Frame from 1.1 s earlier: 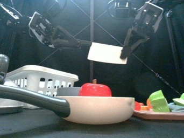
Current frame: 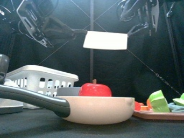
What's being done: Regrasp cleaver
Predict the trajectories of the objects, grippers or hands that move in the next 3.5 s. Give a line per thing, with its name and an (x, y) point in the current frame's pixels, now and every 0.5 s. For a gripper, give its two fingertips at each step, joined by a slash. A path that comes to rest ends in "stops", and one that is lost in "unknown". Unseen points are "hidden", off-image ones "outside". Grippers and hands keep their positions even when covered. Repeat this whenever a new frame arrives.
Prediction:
toy cleaver with white blade and dark handle: (100, 39) (98, 34) (95, 41) (95, 41) (95, 41) (94, 45) (94, 51) (93, 54)
left gripper: (75, 33)/(74, 38) (68, 26)/(69, 31) (66, 31)/(66, 36) (65, 31)/(65, 36) (65, 31)/(65, 36) (63, 38)/(63, 43) (60, 48)/(59, 51) (58, 54)/(57, 56)
right gripper: (122, 19)/(127, 36) (124, 26)/(127, 42) (125, 35)/(124, 34) (122, 39)/(122, 38) (119, 43)/(121, 42) (119, 47)/(121, 46) (119, 50)/(121, 49) (119, 53)/(121, 51)

